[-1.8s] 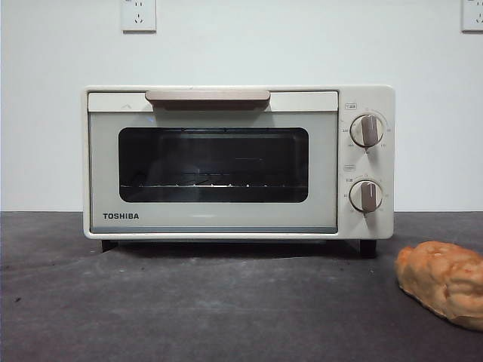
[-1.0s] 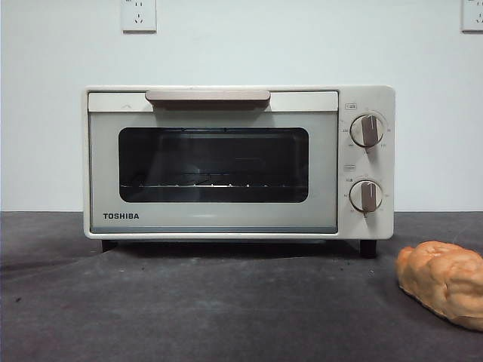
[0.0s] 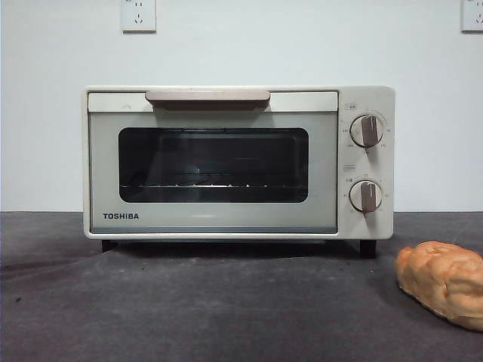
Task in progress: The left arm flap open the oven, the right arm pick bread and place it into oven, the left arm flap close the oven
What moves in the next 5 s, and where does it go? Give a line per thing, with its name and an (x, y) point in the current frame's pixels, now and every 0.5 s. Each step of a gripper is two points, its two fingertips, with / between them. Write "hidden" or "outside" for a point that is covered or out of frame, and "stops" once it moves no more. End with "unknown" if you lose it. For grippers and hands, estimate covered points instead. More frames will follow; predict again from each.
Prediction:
golden bread loaf: (448, 286) (448, 286) (448, 286) (445, 226) (442, 149) (444, 76) (445, 73) (444, 73) (440, 72) (385, 78) (258, 116)
oven door with glass window: (214, 161) (214, 161) (214, 161) (214, 161) (214, 161) (214, 161) (213, 161) (207, 176) (201, 228) (201, 256) (201, 256)
left gripper: outside outside outside outside (94, 27)/(99, 21) (177, 69)/(183, 64) (201, 93)/(208, 89) (195, 141)/(203, 136) (176, 145)/(185, 139) (104, 100)/(112, 95) (20, 97)/(28, 91)
right gripper: outside outside (427, 290)/(480, 272) (438, 237)/(481, 224) (444, 163)/(481, 156) (443, 90)/(481, 88) (445, 88)/(481, 86) (445, 88)/(481, 86) (441, 86)/(481, 86) (374, 86)/(428, 91) (243, 121)/(294, 129)

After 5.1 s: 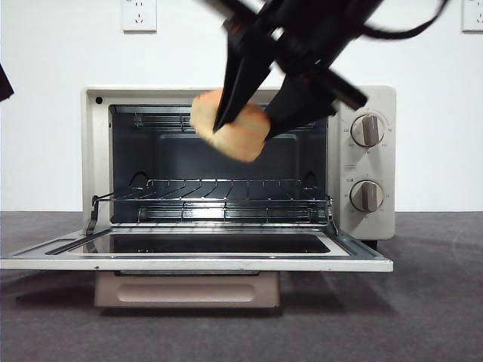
golden bread loaf: (230, 125) (237, 155) (246, 175) (246, 175) (246, 175) (246, 175) (246, 175) (246, 175) (246, 175) (247, 170) (248, 163)
oven door with glass window: (201, 256) (201, 256) (201, 256) (201, 256) (201, 256) (201, 256) (201, 256) (201, 256) (201, 256) (200, 236) (208, 174)
left gripper: (5, 99)/(13, 93) (0, 85)/(1, 81) (0, 82)/(1, 77) (2, 78)/(7, 72) (2, 77)/(10, 71) outside outside (23, 267)/(28, 261) (40, 282)/(45, 275) (55, 265)/(61, 257) (82, 180)/(86, 173)
right gripper: (215, 130)/(264, 139) (226, 162)/(261, 164) (220, 166)/(278, 175) (245, 84)/(310, 100) (285, 16)/(351, 30) (303, 0)/(369, 16) (309, 0)/(375, 20) stops

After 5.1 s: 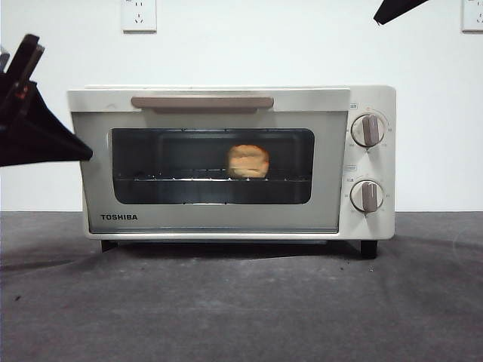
left gripper: (88, 159)/(92, 152) (76, 107)/(80, 100) (42, 0)/(48, 0) outside outside outside outside outside outside outside outside
right gripper: (312, 0)/(377, 22) (311, 0)/(377, 19) (300, 0)/(365, 10) (299, 0)/(365, 9) (298, 0)/(364, 8) outside outside outside outside outside outside

